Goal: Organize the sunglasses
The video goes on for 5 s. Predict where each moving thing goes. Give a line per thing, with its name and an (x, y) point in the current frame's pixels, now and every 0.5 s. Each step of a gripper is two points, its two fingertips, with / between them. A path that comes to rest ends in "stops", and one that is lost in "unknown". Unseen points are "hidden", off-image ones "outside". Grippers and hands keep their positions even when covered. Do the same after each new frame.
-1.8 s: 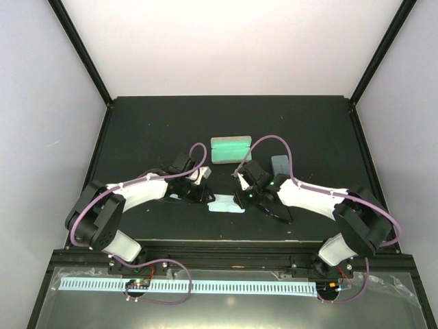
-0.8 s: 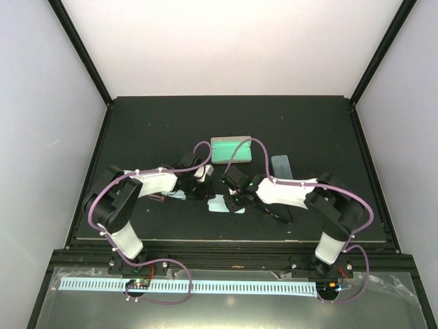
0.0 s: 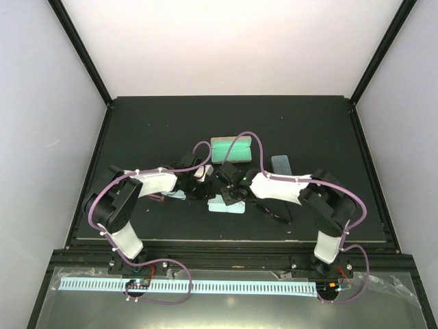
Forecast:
robot's left gripper: (214, 197)/(215, 197) (214, 197)/(215, 197) (214, 197)/(215, 197) (214, 197)/(215, 197) (214, 197)/(215, 197) (214, 197)/(216, 196) (210, 211)/(211, 211) (202, 201)/(210, 201) stops
robot's right gripper: (228, 196)/(233, 194) (238, 207)/(242, 205) (234, 210)/(238, 208) (225, 206)/(229, 205) (222, 222)/(226, 220) (227, 209)/(230, 208) (237, 204)/(241, 203) (236, 199)/(244, 197) (236, 213)/(244, 211) (239, 210)/(239, 210) (244, 207)/(250, 205)

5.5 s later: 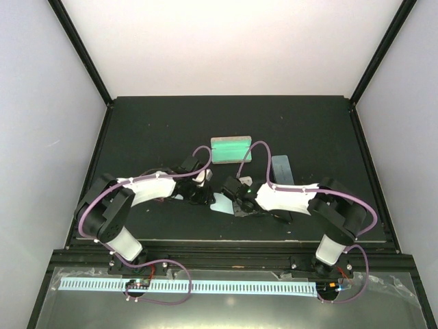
light blue folded cloth: (228, 205) (229, 205) (229, 205) (229, 203) (229, 185) (230, 163) (230, 154) stops
robot's left gripper: (207, 202)/(215, 202) (212, 202)/(217, 203) (213, 202)/(215, 202) (214, 201)/(214, 201) (216, 183)/(217, 183) (220, 155)/(220, 155) (219, 154)/(220, 154) (218, 156)/(219, 156) (217, 155)/(220, 154) (220, 151)/(222, 150) (227, 156)/(229, 156)
robot's right gripper: (244, 207)/(247, 207) (244, 207)/(246, 207) (244, 207)/(245, 207) (242, 205)/(242, 205) (239, 184)/(239, 184) (240, 153)/(240, 153) (242, 150)/(242, 150) (243, 148)/(243, 148) (245, 151)/(246, 151) (241, 150)/(246, 149) (238, 156)/(240, 156)

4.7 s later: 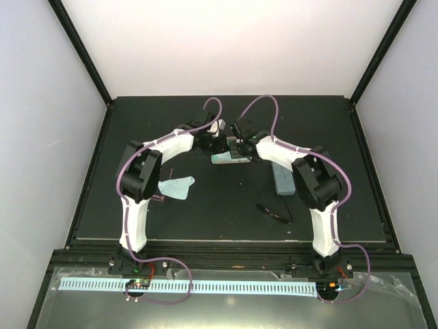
blue-grey glasses case: (283, 175) (283, 175) (283, 175) (283, 175) (283, 175) (283, 175) (283, 175) (283, 175) (283, 175) (283, 175) (296, 176)
robot's left gripper: (227, 150)/(228, 150) (225, 156)/(226, 156) (226, 157)/(227, 156) (225, 158)/(225, 158) (219, 160)/(221, 160) (205, 165)/(212, 165) (197, 182)/(205, 183) (197, 183)/(206, 184) (199, 183)/(207, 183) (199, 184)/(207, 184) (196, 181)/(204, 181)
robot's right gripper: (237, 150)/(240, 150) (241, 155)/(246, 155) (244, 151)/(248, 151) (245, 152)/(245, 152) (247, 149)/(255, 149) (272, 173)/(286, 174) (271, 202)/(285, 202) (263, 211)/(275, 210) (262, 212)/(270, 211) (265, 219)/(273, 217) (264, 214)/(264, 214)

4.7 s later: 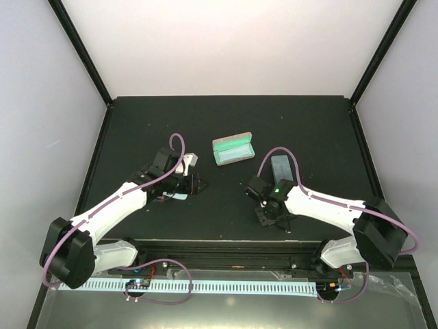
black sunglasses: (274, 215) (260, 204) (223, 166) (201, 143) (198, 140) (197, 150) (199, 148) (218, 143) (228, 145) (234, 149) (236, 151)
blue-grey glasses case: (283, 175) (303, 176) stops
robot's left gripper: (199, 184)/(207, 185) (192, 174)/(199, 173) (195, 164)/(202, 162) (204, 162)/(206, 160) (209, 146)/(211, 144) (211, 132)/(211, 136) (207, 131)/(208, 141) (182, 116)/(194, 120) (194, 124)/(208, 123) (207, 138)/(213, 136) (211, 149)/(216, 148)
robot's right gripper: (267, 219)/(270, 218) (254, 204)/(254, 204) (220, 165)/(220, 165) (204, 139)/(204, 139) (201, 146)/(201, 146) (203, 156)/(203, 156) (204, 150)/(204, 150) (218, 146)/(218, 146) (233, 147)/(233, 147) (239, 147)/(239, 147) (234, 155)/(234, 155)

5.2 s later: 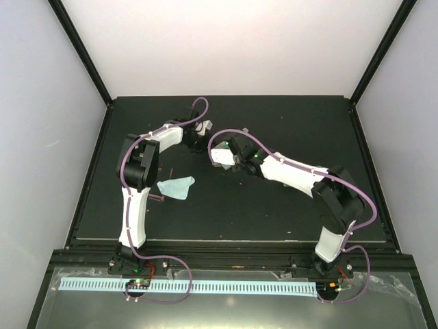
robot's left gripper: (213, 151)/(218, 150) (212, 154)/(217, 153) (221, 158)/(226, 157) stops
robot's right gripper: (235, 152)/(235, 152) (236, 147)/(236, 147) (243, 149)/(243, 149) (243, 145)/(243, 145) (241, 142)/(241, 142) (240, 140)/(240, 140) (239, 144)/(239, 144) (238, 146)/(238, 146) (238, 148)/(242, 149) (243, 151)/(250, 152) (245, 150)/(248, 150)

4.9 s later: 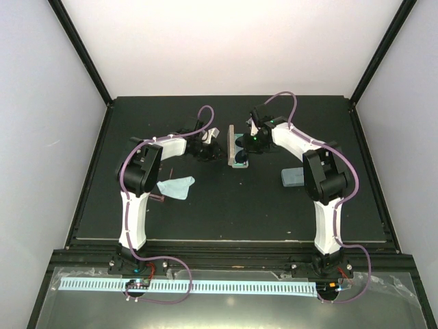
robot's left gripper: (222, 158)/(227, 157) (221, 158)/(227, 157) (221, 158)/(227, 157) (221, 158)/(227, 157) (221, 158)/(227, 157) (221, 158)/(227, 157) (216, 158)/(222, 156) (224, 149)/(229, 146) (232, 150)/(236, 147) (240, 153)/(244, 151) (214, 137)/(227, 137)
robot's right gripper: (245, 150)/(248, 151) (245, 151)/(248, 151) (241, 150)/(243, 150) (246, 146)/(251, 146) (247, 149)/(247, 149) (244, 150)/(244, 150) (249, 146)/(252, 147) (254, 152)/(256, 153) (250, 153)/(252, 153) (248, 154)/(249, 154) (270, 137)/(287, 139)

